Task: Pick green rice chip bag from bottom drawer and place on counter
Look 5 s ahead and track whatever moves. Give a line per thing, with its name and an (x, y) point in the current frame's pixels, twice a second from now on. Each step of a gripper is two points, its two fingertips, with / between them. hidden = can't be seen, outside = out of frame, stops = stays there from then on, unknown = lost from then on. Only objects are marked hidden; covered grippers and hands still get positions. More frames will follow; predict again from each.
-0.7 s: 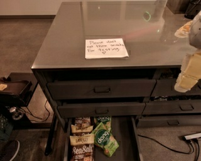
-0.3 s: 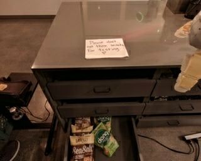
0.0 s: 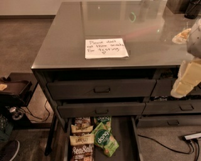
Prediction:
robot gripper: (173, 40)/(175, 96) (154, 63)/(154, 118) (134, 86)/(133, 135) (121, 100)/(119, 145) (118, 105)/(120, 147) (114, 111)/(120, 150) (112, 117)/(118, 153) (111, 120)/(117, 155) (112, 123)/(115, 156) (112, 126)/(111, 156) (111, 129)/(107, 155)

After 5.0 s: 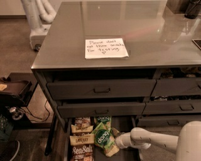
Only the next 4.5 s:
robot gripper: (111, 129)/(107, 155) (111, 129)/(107, 156) (111, 130)/(106, 156) (111, 131)/(105, 156) (111, 132)/(104, 156) (111, 134)/(104, 154) (111, 135)/(104, 151) (111, 137)/(105, 149) (111, 139)/(106, 147) (114, 137)/(109, 146)

